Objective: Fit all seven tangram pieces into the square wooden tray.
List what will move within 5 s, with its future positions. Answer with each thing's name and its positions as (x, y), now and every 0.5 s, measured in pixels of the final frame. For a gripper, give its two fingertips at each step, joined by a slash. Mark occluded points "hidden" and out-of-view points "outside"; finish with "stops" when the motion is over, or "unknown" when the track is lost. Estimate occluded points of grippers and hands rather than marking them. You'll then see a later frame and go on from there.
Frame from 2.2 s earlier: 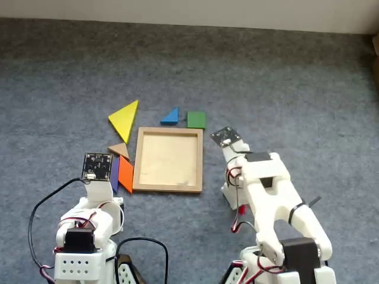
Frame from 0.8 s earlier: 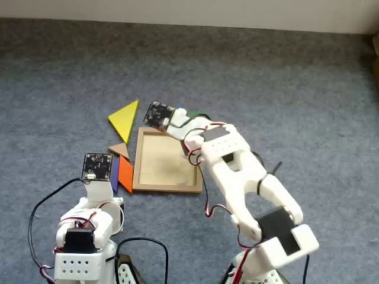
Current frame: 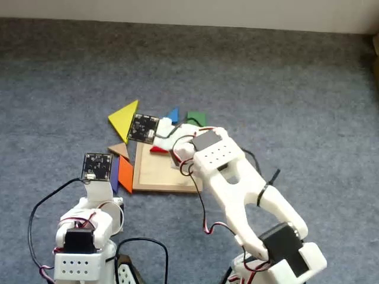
red large triangle: (177, 146) (176, 146) (174, 160) (172, 170) stops
left gripper: (111, 211)/(105, 211) (111, 211)/(105, 211) (111, 211)/(105, 211) (111, 211)/(105, 211) (111, 211)/(105, 211) (108, 206)/(101, 205) (102, 194)/(91, 192) (96, 183)/(82, 179) (115, 145)/(92, 137) (129, 126)/(104, 116) (135, 125)/(112, 115)
right gripper: (179, 159)/(183, 143) (171, 153)/(183, 138) (173, 165)/(184, 154) (179, 177)/(189, 168) (203, 193)/(214, 185) (234, 205)/(244, 201) (240, 207)/(250, 204) (246, 209)/(255, 207) stops

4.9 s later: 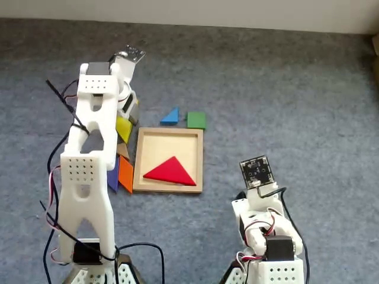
left gripper: (135, 125)/(112, 115) (133, 127)/(112, 115) (130, 129)/(111, 115) (128, 131)/(111, 115) (123, 137)/(104, 119) (126, 133)/(106, 118) (127, 130)/(107, 116) (126, 117)/(104, 106) (125, 115)/(104, 105) (127, 120)/(106, 109) (130, 124)/(111, 111)

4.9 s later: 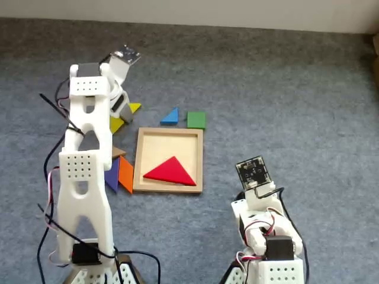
yellow large triangle: (118, 116) hidden hidden (135, 141) (148, 149) (160, 156) (163, 156) (163, 156) (163, 156) (160, 155) (155, 154)
left gripper: (129, 124)/(108, 111) (123, 119)/(112, 111) (131, 118)/(122, 113) (144, 140)/(133, 134) (163, 154)/(149, 146) (179, 160)/(160, 149) (179, 151)/(157, 142) (169, 138)/(147, 133) (171, 138)/(150, 132) (170, 135)/(149, 129) (163, 128)/(141, 123)

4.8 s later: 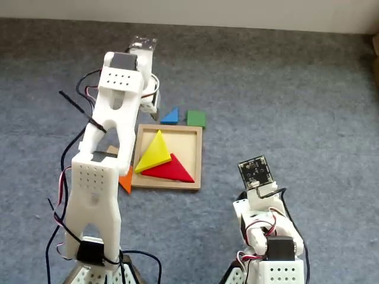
yellow large triangle: (155, 154) (155, 154) (153, 154) (152, 154) (153, 154) (153, 154) (152, 153) (153, 154) (152, 153) (149, 153) (147, 153)
left gripper: (156, 120)/(134, 116) (174, 140)/(152, 134) (172, 153)/(153, 144) (170, 153)/(151, 144) (164, 142)/(147, 134) (158, 147)/(146, 139) (158, 150)/(150, 144) (159, 140)/(148, 136) (160, 137)/(144, 133) (152, 124)/(132, 120) (162, 128)/(146, 124)

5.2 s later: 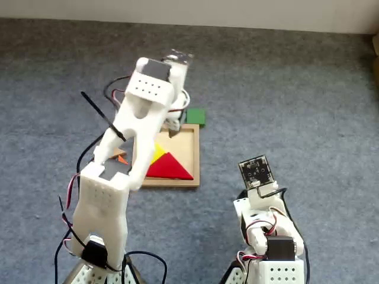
tan small triangle: (114, 153) (114, 153) hidden hidden (114, 153) (113, 153) (112, 154) (110, 154) (105, 151) hidden hidden
left gripper: (171, 137)/(159, 133) (176, 159)/(166, 153) (174, 156)/(164, 150) (154, 145)/(145, 140) (137, 139)/(127, 135) (129, 153)/(112, 146) (124, 162)/(103, 153) (119, 159)/(103, 151) (111, 153)/(100, 146) (139, 149)/(130, 142) (156, 160)/(152, 151)

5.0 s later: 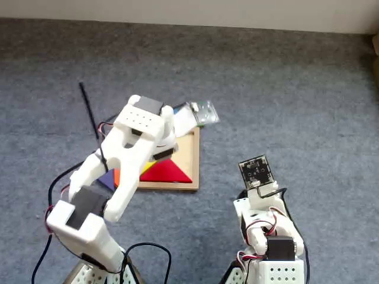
tan small triangle: hidden hidden (152, 153) (150, 153) hidden hidden (162, 141) (172, 149) (181, 156) (181, 156) hidden
left gripper: (156, 160)/(152, 151) (160, 153)/(153, 143) (159, 156)/(151, 145) (155, 164)/(146, 153) (151, 152)/(143, 144) (145, 141)/(137, 134) (142, 134)/(135, 127) (156, 143)/(149, 136) (169, 150)/(162, 143) (177, 161)/(169, 154) (181, 176)/(172, 167)

